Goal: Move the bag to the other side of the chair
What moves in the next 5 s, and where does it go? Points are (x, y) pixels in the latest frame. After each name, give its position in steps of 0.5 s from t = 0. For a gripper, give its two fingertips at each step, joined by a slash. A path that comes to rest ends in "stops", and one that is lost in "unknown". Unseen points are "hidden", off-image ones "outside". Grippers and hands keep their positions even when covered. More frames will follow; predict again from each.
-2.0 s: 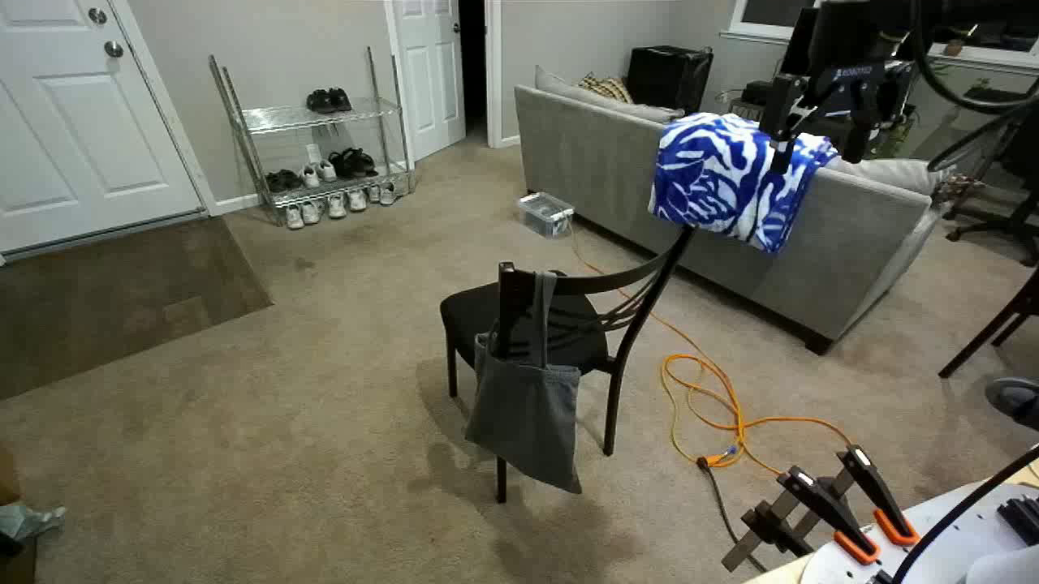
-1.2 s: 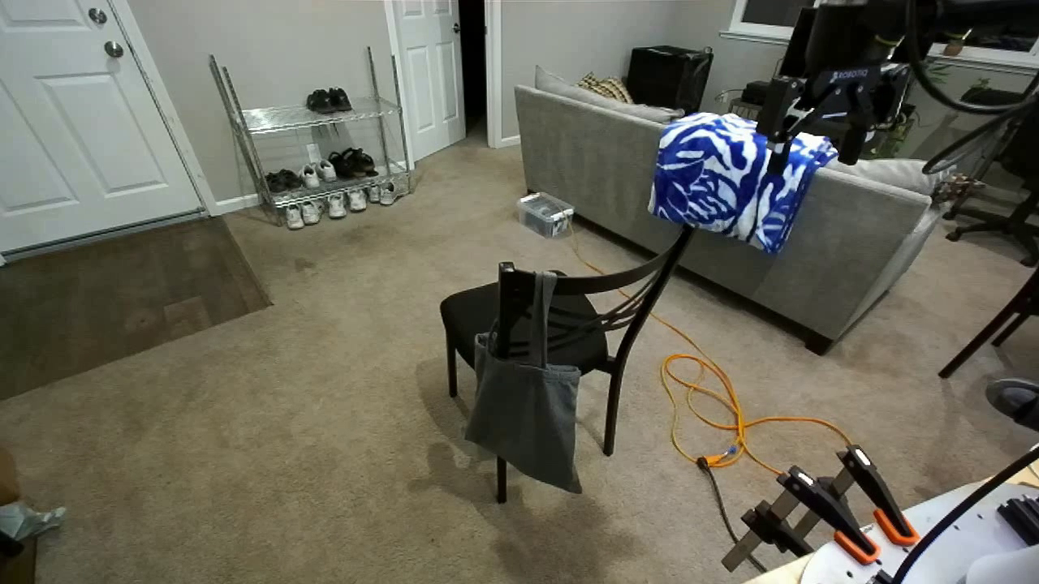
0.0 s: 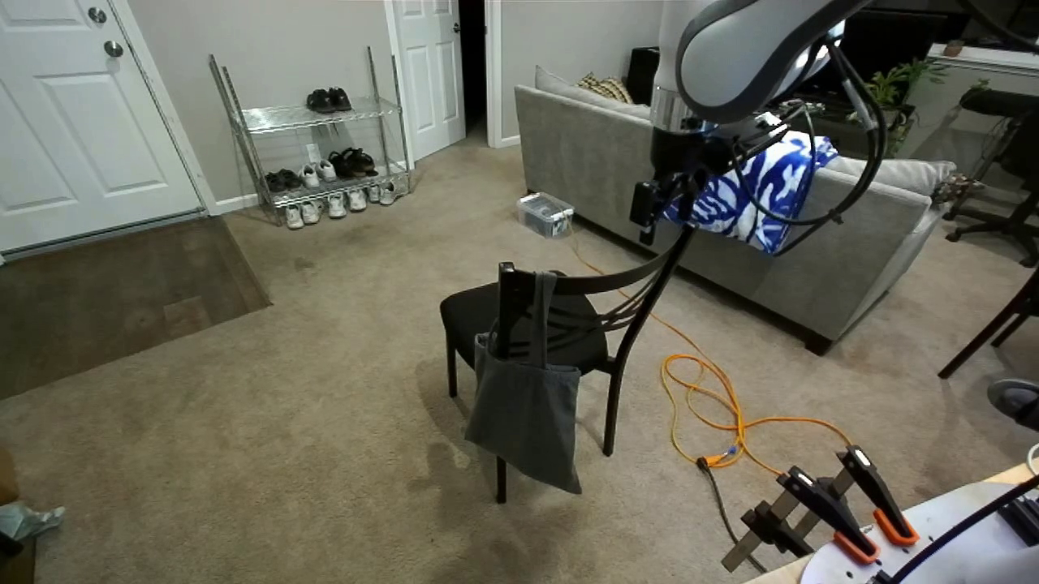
gripper: (683, 219)/(648, 241) (679, 221)/(645, 243) (678, 219)/(651, 246) (667, 219)/(660, 253) (642, 220)/(653, 255) (612, 211)/(637, 245) (600, 204)/(628, 237) (625, 228)/(654, 259) (603, 260)/(631, 294) (570, 267)/(597, 301) (554, 253)/(576, 289)

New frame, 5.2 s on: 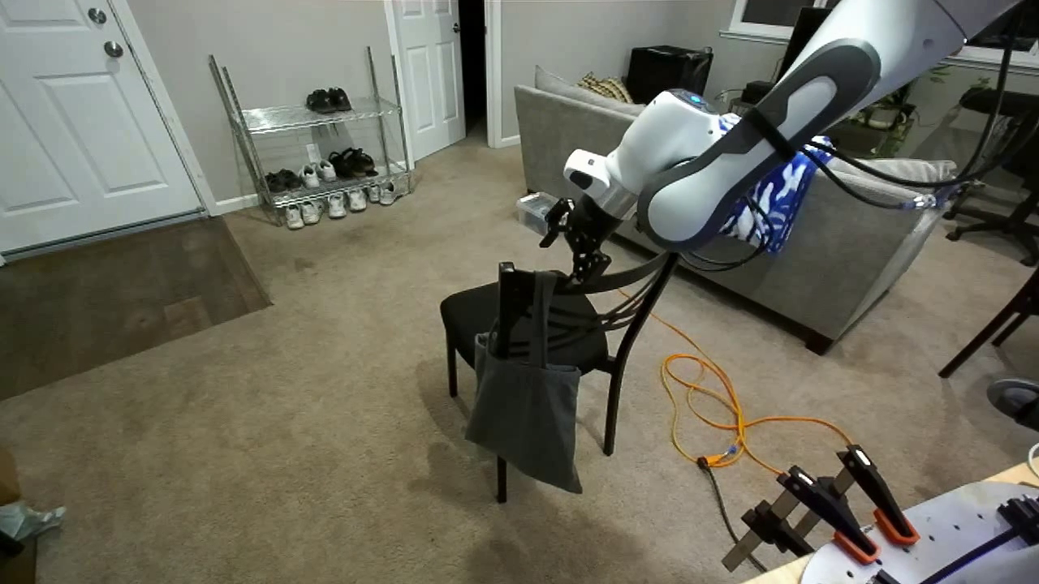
gripper: (544, 248)/(564, 285) (531, 256)/(549, 289) (530, 258)/(548, 292) (531, 262)/(547, 295) (531, 259)/(546, 292) (530, 253)/(545, 285) (539, 260)/(554, 291) (539, 273)/(550, 293) (543, 275)/(546, 281) (543, 275)/(546, 280) (533, 244)/(535, 248)

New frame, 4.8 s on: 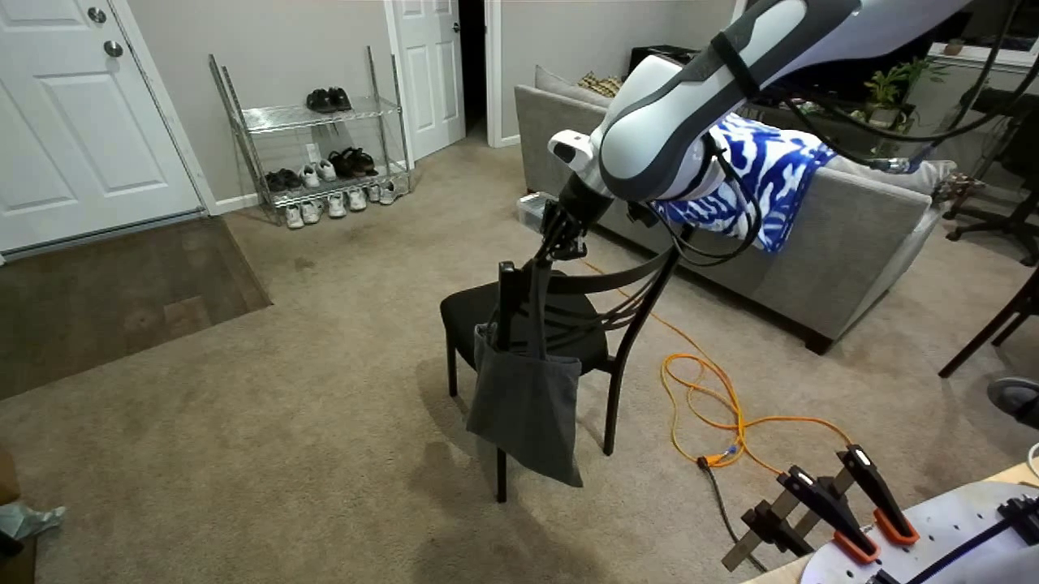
grey tote bag: (526, 393) (529, 380) (528, 378) (498, 390) (468, 402) (503, 413) (547, 424) (581, 419) (611, 409) (643, 398) (695, 385)
gripper: (539, 263)/(541, 266) (530, 228)/(531, 232) (527, 231)/(529, 235) (490, 231)/(491, 236) (469, 259)/(471, 263) (503, 292)/(506, 296) (560, 298)/(563, 302) (611, 282)/(613, 286) (651, 270)/(653, 274) (699, 260)/(701, 264) (750, 250)/(752, 254)

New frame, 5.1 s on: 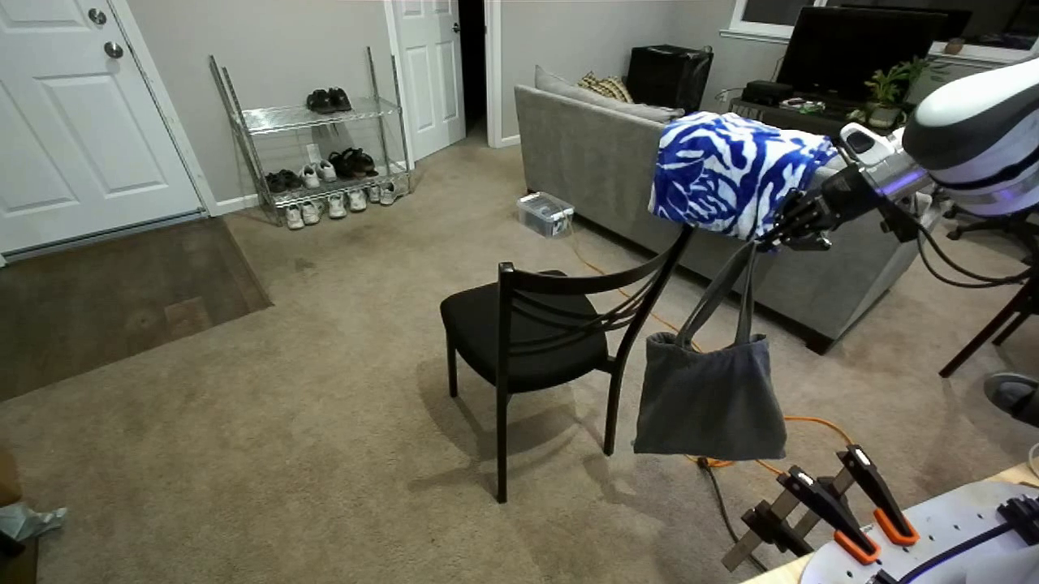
grey tote bag: (709, 381) (693, 366) (706, 379) (716, 373) (725, 352) (728, 334) (699, 324) (675, 315) (671, 307) stops
gripper: (757, 246)/(759, 250) (765, 236)/(766, 240) (764, 236)/(765, 240) (776, 234)/(777, 237) (793, 219)/(793, 222) (772, 189)/(772, 192) (738, 179)/(738, 182) (704, 178)/(704, 181) (690, 177)/(691, 180) (719, 170)/(720, 174) (737, 166)/(737, 170)

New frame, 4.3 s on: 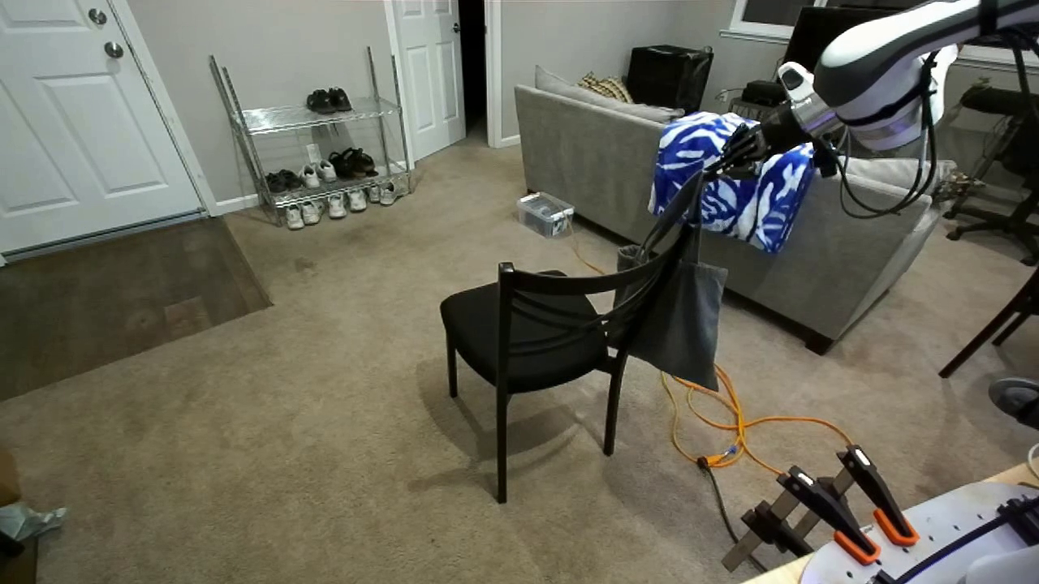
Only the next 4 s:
grey tote bag: (669, 302) (673, 304) (676, 307) (674, 312) (661, 323) (650, 344) stops
gripper: (705, 175)/(706, 178) (737, 166)/(737, 169) (731, 167)/(731, 170) (704, 173)/(704, 177) (688, 190)/(689, 193) (693, 212)/(694, 216) (696, 233)/(697, 236) stops

